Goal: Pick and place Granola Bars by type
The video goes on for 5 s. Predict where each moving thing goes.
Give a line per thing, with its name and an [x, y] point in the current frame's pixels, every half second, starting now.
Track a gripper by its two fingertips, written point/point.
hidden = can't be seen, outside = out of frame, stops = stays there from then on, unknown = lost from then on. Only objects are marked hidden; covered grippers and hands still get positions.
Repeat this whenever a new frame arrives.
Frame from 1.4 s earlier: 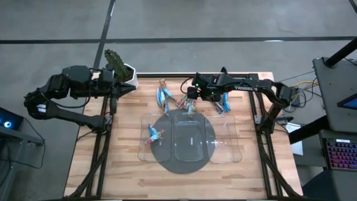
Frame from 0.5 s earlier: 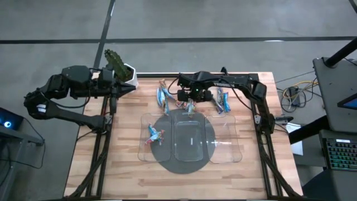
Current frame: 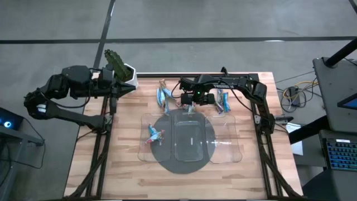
granola bar: [191, 104] [191, 104] [191, 104] [191, 103] [191, 103] [191, 102] [191, 95] [181, 93] [171, 99] [165, 107] [160, 116]
robot's left gripper: [136, 87]/[136, 87] [136, 88]/[136, 88] [136, 88]/[136, 88] [136, 88]/[136, 88] [136, 88]/[136, 88] [136, 88]/[136, 88] [136, 87]/[136, 87] [133, 86]/[133, 86] [119, 90]/[119, 90] [119, 99]/[119, 99] [120, 98]/[120, 98]
robot's right gripper: [191, 105]/[199, 106] [191, 106]/[198, 106] [190, 107]/[197, 107] [190, 108]/[196, 108] [192, 108]/[194, 108] [192, 103]/[193, 103] [190, 91]/[191, 91] [177, 90]/[178, 90] [168, 96]/[169, 96] [164, 104]/[164, 103] [156, 116]/[157, 115]

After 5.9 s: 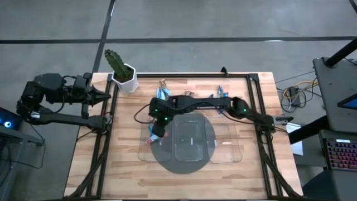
robot's left gripper: [120, 98]/[120, 98] [120, 98]/[120, 98] [120, 98]/[120, 98] [120, 97]/[120, 97] [121, 95]/[121, 95] [130, 88]/[130, 88] [147, 79]/[147, 79] [167, 72]/[169, 77] [179, 66]/[183, 73] [187, 78]/[190, 84] [182, 81]/[187, 86]
robot's right gripper: [155, 128]/[155, 127] [156, 129]/[157, 128] [155, 130]/[158, 125] [156, 121]/[156, 119] [171, 97]/[171, 95] [199, 79]/[199, 79] [222, 79]/[222, 79] [227, 84]/[227, 84] [227, 86]/[227, 86] [226, 89]/[226, 89] [227, 90]/[227, 90]

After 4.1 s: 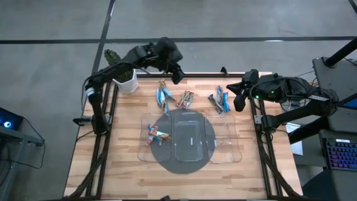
granola bar: [183, 99] [183, 99] [183, 99] [183, 99] [183, 99] [182, 99] [182, 98] [182, 98] [184, 94] [184, 89] [179, 93]
robot's left gripper: [180, 68]/[185, 75] [187, 79]/[191, 85] [182, 82]/[187, 87] [180, 88]/[185, 93] [180, 92]/[185, 97] [179, 95]/[184, 100] [180, 96]/[183, 99] [181, 97]/[183, 99] [183, 95]/[184, 97] [184, 88]/[185, 89] [179, 92]/[179, 94]

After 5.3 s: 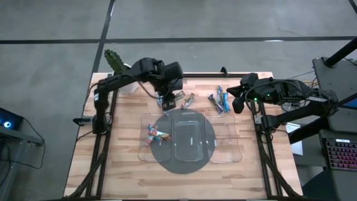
granola bar: [175, 98] [168, 112] [161, 125] [158, 138] [159, 151] stops
robot's left gripper: [172, 99]/[172, 101] [163, 121]/[162, 122] [153, 129]/[152, 131] [157, 132]/[156, 134] [158, 131]/[156, 135] [157, 131]/[155, 135] [160, 130]/[160, 130] [170, 114]/[170, 114] [172, 99]/[172, 99] [156, 93]/[156, 93] [147, 89]/[147, 89]
robot's right gripper: [227, 90]/[227, 90] [227, 90]/[227, 90] [227, 90]/[227, 90] [227, 90]/[227, 90] [227, 90]/[227, 90] [227, 90]/[227, 90] [227, 90]/[227, 90] [227, 90]/[227, 90] [227, 90]/[227, 90] [227, 90]/[227, 90] [217, 88]/[217, 88]

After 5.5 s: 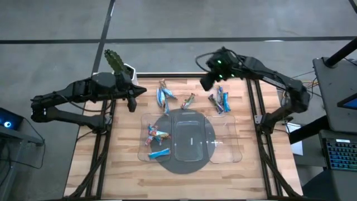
granola bar: [188, 101] [188, 101] [188, 101] [188, 101] [188, 101] [188, 101] [188, 101] [188, 100] [188, 96] [185, 89] [172, 106]
robot's left gripper: [146, 89]/[146, 89] [145, 88]/[145, 88] [144, 88]/[144, 88] [144, 88]/[144, 88] [144, 88]/[144, 88] [144, 88]/[144, 88] [144, 88]/[144, 88] [144, 88]/[144, 88] [144, 88]/[144, 88] [141, 87]/[141, 87] [137, 85]/[137, 85]
robot's right gripper: [201, 80]/[204, 77] [185, 80]/[193, 78] [185, 88]/[195, 88] [188, 93]/[198, 96] [187, 96]/[195, 99] [185, 99]/[192, 102] [187, 100]/[190, 101] [188, 100]/[189, 100] [188, 94]/[189, 94] [183, 84]/[184, 84] [164, 103]/[164, 102]

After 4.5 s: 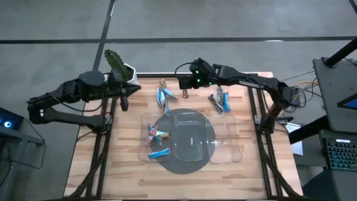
granola bar: [185, 89] [172, 106] [159, 123] [155, 136] [155, 141] stops
robot's right gripper: [183, 84]/[184, 84] [164, 103]/[164, 102] [156, 124]/[157, 123] [149, 132]/[150, 131] [148, 132]/[150, 129] [150, 128]/[152, 123] [173, 106]/[177, 101] [206, 94]/[211, 91] [222, 97]/[228, 95] [229, 93]/[235, 93] [227, 89]/[236, 89]

